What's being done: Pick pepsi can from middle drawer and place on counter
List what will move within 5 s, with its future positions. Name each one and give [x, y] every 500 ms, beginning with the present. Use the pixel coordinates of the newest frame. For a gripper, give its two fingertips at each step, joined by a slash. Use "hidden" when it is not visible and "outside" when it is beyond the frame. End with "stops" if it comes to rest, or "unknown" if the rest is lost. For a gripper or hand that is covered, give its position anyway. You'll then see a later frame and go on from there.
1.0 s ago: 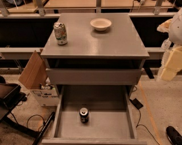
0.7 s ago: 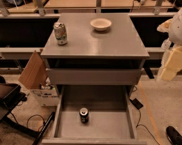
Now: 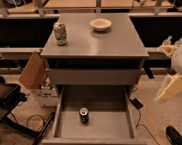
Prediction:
robot gripper: [158, 48]/[156, 101] [152, 57]/[145, 107] [151, 59]/[143, 107] [142, 65]/[134, 109] [130, 75]/[120, 114] [120, 84]/[107, 118] [115, 87]/[102, 119] [110, 91]/[97, 121] [101, 96]/[90, 125] [96, 100]/[87, 129] [92, 103]/[84, 130]

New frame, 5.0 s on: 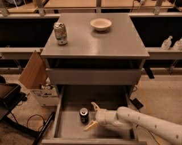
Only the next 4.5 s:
dark blue pepsi can: [84, 115] [83, 116] [82, 116] [87, 102] [91, 88] [95, 68] [99, 36] [99, 25] [99, 28] [94, 37]
robot gripper: [92, 103]/[84, 130] [86, 105]/[80, 125] [81, 107]/[77, 119] [85, 92]/[80, 103] [90, 78]/[83, 87] [93, 57]/[87, 64] [97, 25]/[91, 30] [97, 15]/[90, 19] [97, 20]/[90, 23] [93, 28]/[85, 33]

